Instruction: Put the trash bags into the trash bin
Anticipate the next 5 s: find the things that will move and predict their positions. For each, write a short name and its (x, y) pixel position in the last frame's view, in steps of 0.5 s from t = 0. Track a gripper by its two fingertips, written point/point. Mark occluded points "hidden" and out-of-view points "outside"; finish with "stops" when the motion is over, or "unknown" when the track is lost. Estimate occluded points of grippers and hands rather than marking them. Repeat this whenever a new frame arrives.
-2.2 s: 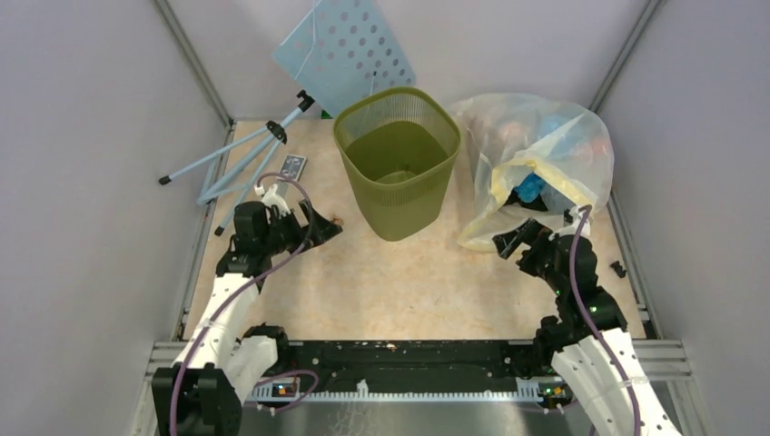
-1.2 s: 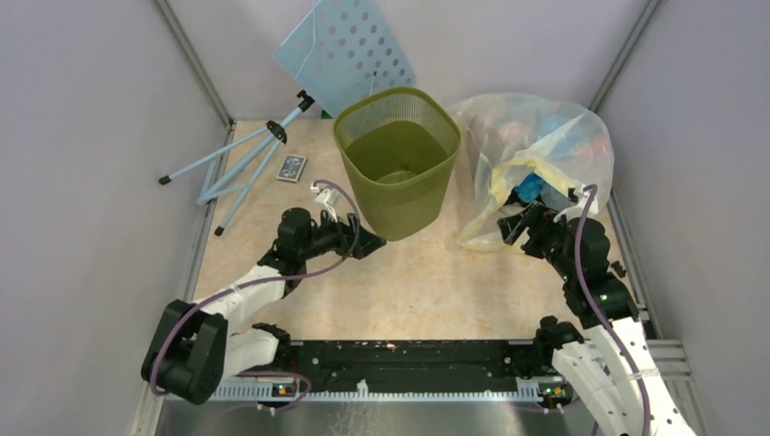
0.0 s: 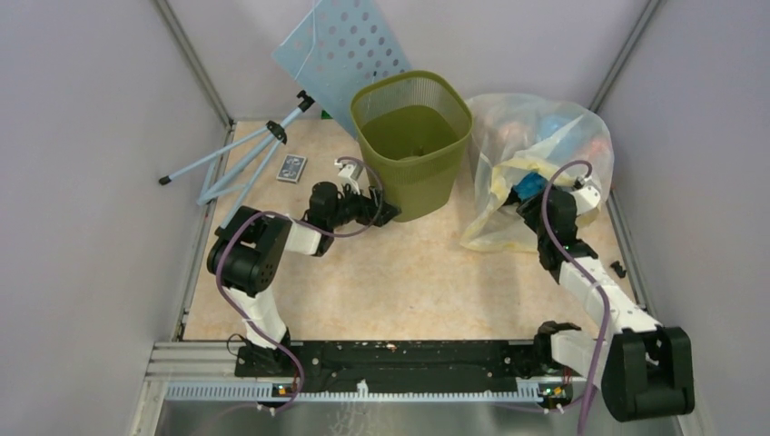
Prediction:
blue plastic trash bag: (531, 185) (533, 183) (529, 182) (461, 201) (431, 223) (418, 244) (409, 253) (396, 266) (384, 284) stops
robot's left gripper: (382, 204)/(400, 209) (380, 206)/(399, 212) (381, 212)/(400, 219) (398, 236)/(416, 251) (384, 203)/(409, 215) (378, 192)/(405, 210) (371, 201)/(397, 221) (373, 210)/(399, 229) (371, 233)/(398, 243) (360, 255)/(384, 260) (367, 269)/(375, 270)
robot's right gripper: (526, 201)/(539, 213) (526, 190)/(527, 190) (535, 187)/(535, 187) (471, 201)/(471, 201) (427, 246)/(427, 246) (428, 261)/(439, 256) (432, 247)/(451, 244) (400, 280)/(409, 275) (419, 280)/(436, 271) (411, 266)/(426, 261) (407, 269)/(408, 269)

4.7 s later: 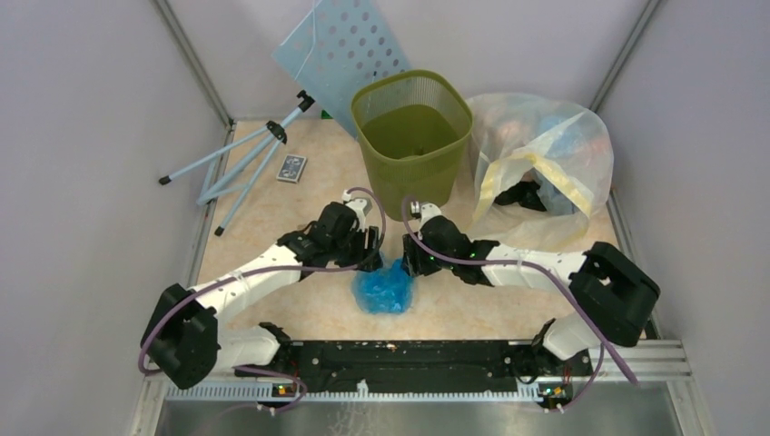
blue plastic trash bag: (384, 284) (381, 283) (400, 249) (411, 264) (411, 277) (425, 273) (424, 290) (421, 293) (420, 295) (425, 297) (432, 289)
robot's left gripper: (363, 261)/(382, 264) (363, 262)/(363, 262) (338, 236)/(338, 236) (338, 255)/(338, 255) (360, 259)/(360, 259) (385, 249)/(385, 249) (396, 288)/(396, 288) (368, 259)/(389, 269) (353, 286)/(379, 287) (371, 298)/(372, 298) (385, 250)/(385, 250)
robot's right gripper: (402, 265)/(416, 260) (413, 262)/(413, 262) (464, 231)/(464, 231) (496, 250)/(496, 250) (443, 256)/(467, 249) (455, 254)/(480, 262) (468, 291)/(472, 294) (474, 268)/(474, 268) (473, 267)/(475, 267) (450, 277)/(469, 271) (418, 277)/(433, 262)

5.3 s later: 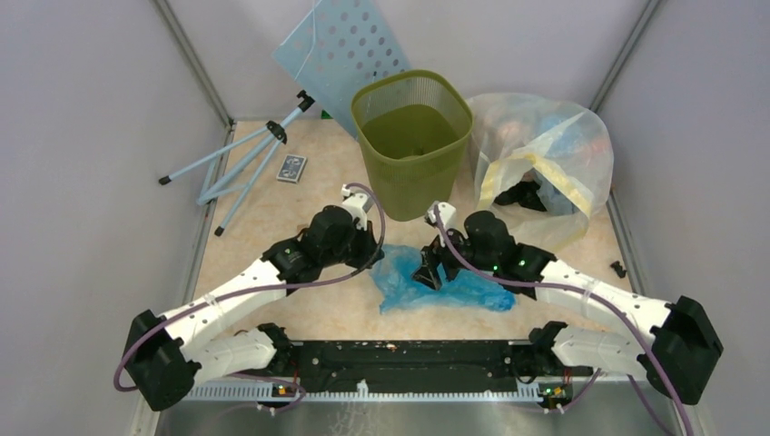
blue plastic trash bag: (436, 283) (433, 265) (431, 244) (429, 241) (410, 265) (410, 267) (418, 259) (418, 244) (418, 238) (421, 237) (425, 236)
robot's left gripper: (383, 254)/(383, 254) (381, 255)/(381, 255) (367, 249)/(369, 250) (350, 254)/(372, 258) (346, 262)/(369, 258) (348, 268)/(374, 267) (347, 251)/(371, 255) (355, 259)/(374, 266) (332, 267)/(358, 261) (332, 259)/(360, 257) (329, 234)/(360, 233)
robot's right gripper: (411, 276)/(425, 256) (410, 284)/(411, 282) (432, 206)/(432, 206) (431, 217)/(431, 217) (417, 279)/(417, 278) (427, 301)/(428, 301) (424, 230)/(424, 230) (429, 211)/(429, 211) (440, 211)/(440, 211) (450, 208)/(450, 208) (447, 214)/(447, 214)

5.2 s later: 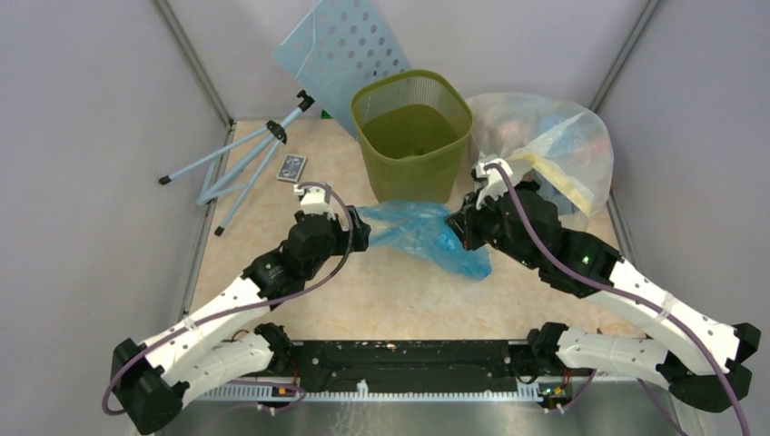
blue plastic trash bag: (427, 236) (409, 239) (403, 235) (405, 239) (408, 246) (406, 245) (400, 261) (396, 281) (396, 289) (385, 238) (378, 230)
robot's left gripper: (336, 229)/(368, 227) (346, 231)/(346, 231) (365, 213)/(365, 213) (370, 222)/(370, 222) (378, 245)/(378, 245) (372, 249)/(375, 251) (343, 205)/(369, 216) (366, 230)/(387, 244) (377, 269)/(378, 269) (331, 213)/(331, 213) (279, 201)/(279, 201)
robot's right gripper: (447, 217)/(447, 217) (436, 230)/(451, 220) (413, 250)/(437, 227) (419, 215)/(448, 207) (406, 208)/(425, 221) (417, 229)/(417, 229) (429, 248)/(429, 248) (425, 259)/(425, 259) (425, 260)/(425, 260) (437, 231)/(438, 231) (477, 222)/(477, 222)

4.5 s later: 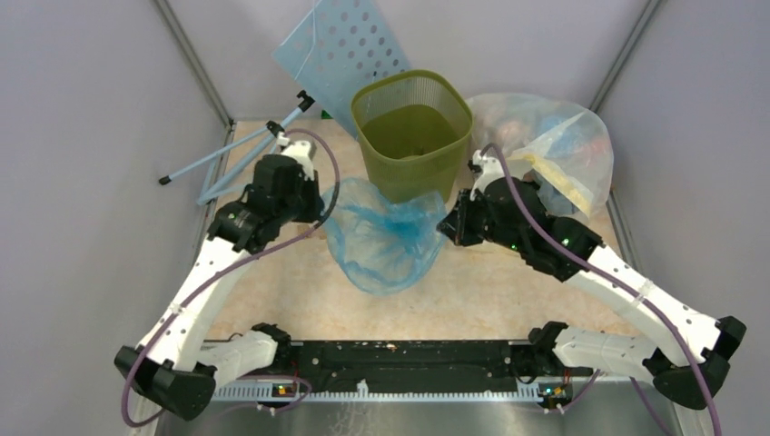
blue plastic trash bag: (384, 234) (378, 230) (391, 243) (396, 257) (396, 264) (404, 263) (423, 263) (426, 263) stops
robot's left gripper: (324, 205)/(324, 205) (279, 202)/(279, 202) (338, 205)/(338, 205) (358, 215)/(358, 215) (361, 219)/(361, 219) (363, 225)/(363, 225) (387, 249)/(387, 249) (399, 232)/(399, 232) (409, 228)/(409, 228) (420, 205)/(420, 205) (422, 215)/(422, 215)
robot's right gripper: (439, 225)/(439, 225) (477, 223)/(477, 223) (452, 238)/(470, 232) (412, 261)/(428, 242) (396, 269)/(410, 249) (430, 223)/(430, 223) (445, 223)/(465, 218) (461, 243)/(468, 240) (426, 259)/(426, 259) (393, 250)/(393, 250) (381, 254)/(382, 254)

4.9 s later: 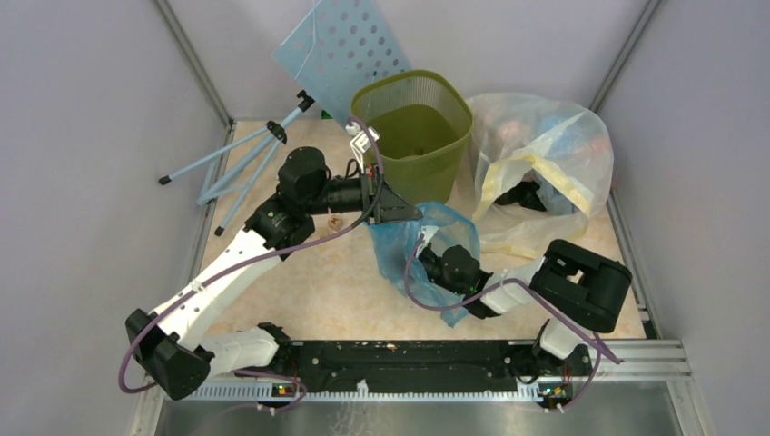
blue plastic trash bag: (426, 258) (445, 251) (452, 241) (459, 232) (444, 161) (433, 90) (416, 98) (413, 101) (409, 100) (404, 99) (403, 107)
robot's left gripper: (422, 213)/(422, 213) (434, 238)/(434, 238) (440, 220)/(440, 220) (407, 203)/(407, 203) (368, 166)/(368, 166) (354, 86)/(354, 86) (330, 66)/(330, 66) (337, 72)/(337, 72) (344, 51)/(344, 51) (343, 38)/(343, 38) (348, 77)/(348, 77)
robot's right gripper: (383, 255)/(383, 255) (393, 223)/(393, 223) (396, 211)/(396, 211) (414, 215)/(414, 215) (405, 113)/(405, 113) (393, 91)/(393, 91) (401, 121)/(403, 120) (396, 124)/(406, 122) (390, 149)/(406, 141) (395, 140)/(411, 130) (392, 124)/(411, 112)

